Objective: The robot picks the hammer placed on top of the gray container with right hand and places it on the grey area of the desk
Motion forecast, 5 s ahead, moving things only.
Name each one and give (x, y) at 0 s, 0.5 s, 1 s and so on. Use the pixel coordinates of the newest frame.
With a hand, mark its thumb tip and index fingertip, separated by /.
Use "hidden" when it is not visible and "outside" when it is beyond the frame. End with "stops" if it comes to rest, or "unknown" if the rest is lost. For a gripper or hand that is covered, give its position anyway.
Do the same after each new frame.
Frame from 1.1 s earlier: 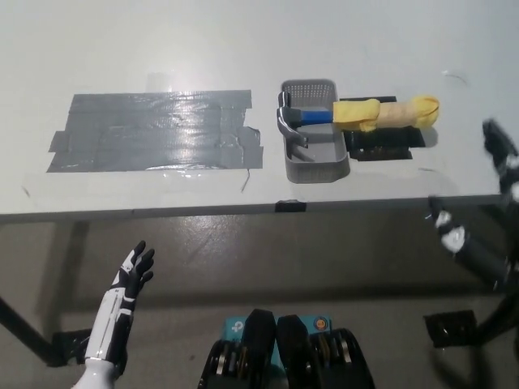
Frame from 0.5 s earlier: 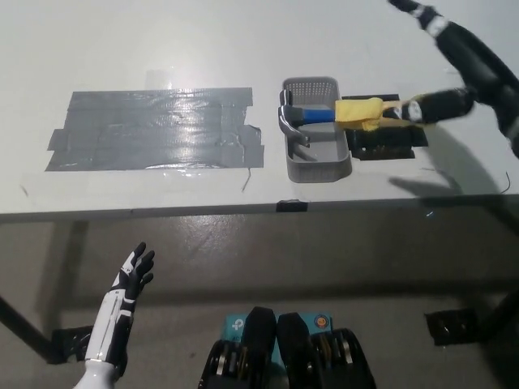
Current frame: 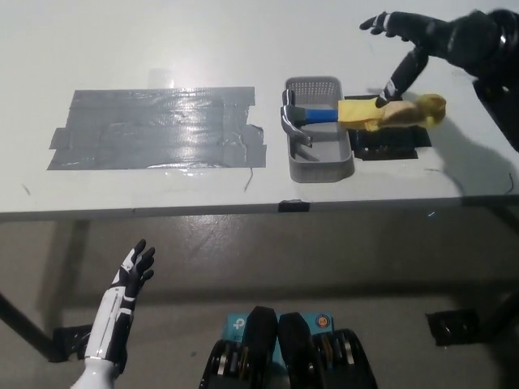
hammer with yellow-wrapped handle: (363, 115) (363, 115) (363, 115) (363, 115) (362, 116) (361, 116) (368, 102) (368, 66) (341, 27) (235, 46) (170, 89)
left robot hand: (135, 269)/(144, 240) (133, 266)/(142, 237) (133, 265)/(142, 236) (134, 264)/(143, 235) (135, 263)/(145, 233) (137, 263)/(147, 232) (140, 257)/(150, 225) (144, 250)/(153, 215) (144, 250)/(154, 214) (161, 252)/(170, 213) (178, 255)/(187, 215)
right robot hand: (378, 105)/(360, 28) (371, 126)/(349, 71) (373, 144)/(354, 93) (373, 151)/(356, 99) (372, 152)/(359, 100) (364, 150)/(363, 100) (364, 138)/(377, 89) (363, 101)/(381, 56) (335, 64)/(351, 14) (244, 82)/(246, 28) (187, 122)/(181, 70)

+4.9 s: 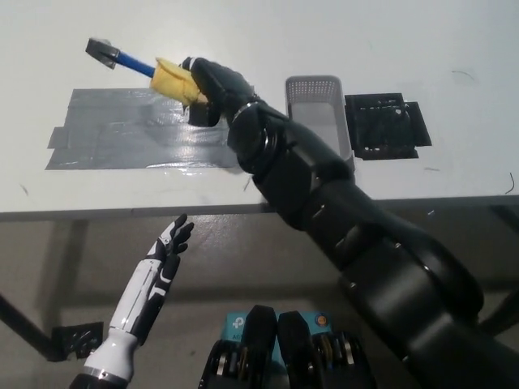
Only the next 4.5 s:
hammer with yellow-wrapped handle: (171, 82) (166, 110) (188, 128) (218, 139) (222, 139) stops
left robot hand: (176, 254)/(185, 215) (184, 258)/(192, 216) (189, 258)/(197, 216) (191, 253)/(199, 211) (193, 251)/(200, 209) (193, 251)/(200, 211) (192, 249)/(197, 218) (190, 251)/(194, 221) (168, 260)/(171, 230) (149, 284)/(157, 252)
right robot hand: (189, 115)/(183, 63) (181, 141)/(175, 91) (203, 157)/(200, 110) (213, 163)/(204, 106) (217, 156)/(219, 88) (206, 42)/(230, 5) (329, 142)/(347, 51) (404, 223)/(439, 127) (392, 310)/(441, 221) (371, 331)/(411, 254)

